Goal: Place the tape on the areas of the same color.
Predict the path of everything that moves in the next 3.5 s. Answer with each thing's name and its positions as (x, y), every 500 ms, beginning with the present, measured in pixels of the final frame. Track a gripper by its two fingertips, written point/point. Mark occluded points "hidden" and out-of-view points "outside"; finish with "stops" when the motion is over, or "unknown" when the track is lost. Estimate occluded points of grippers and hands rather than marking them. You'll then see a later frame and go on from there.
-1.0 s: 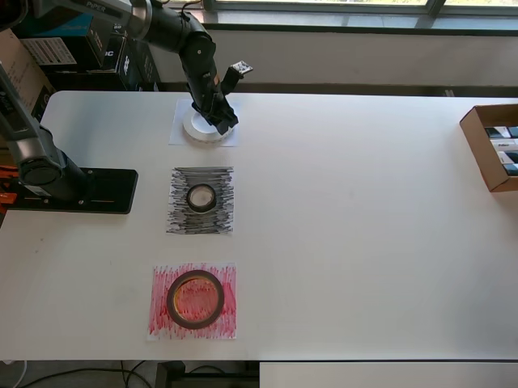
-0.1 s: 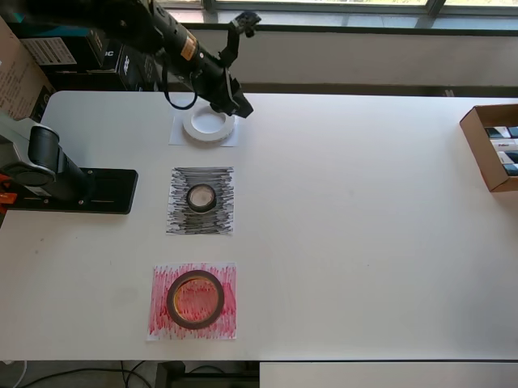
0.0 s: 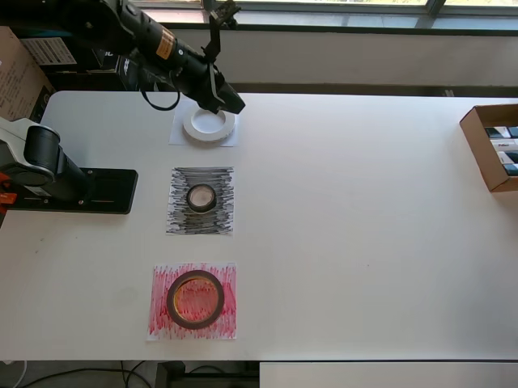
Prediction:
robot's right gripper: (235, 101)/(238, 104) (169, 95)/(169, 95) (133, 106)/(133, 106) (131, 103)/(131, 103) (136, 111)/(136, 111) (142, 128)/(142, 128) stops

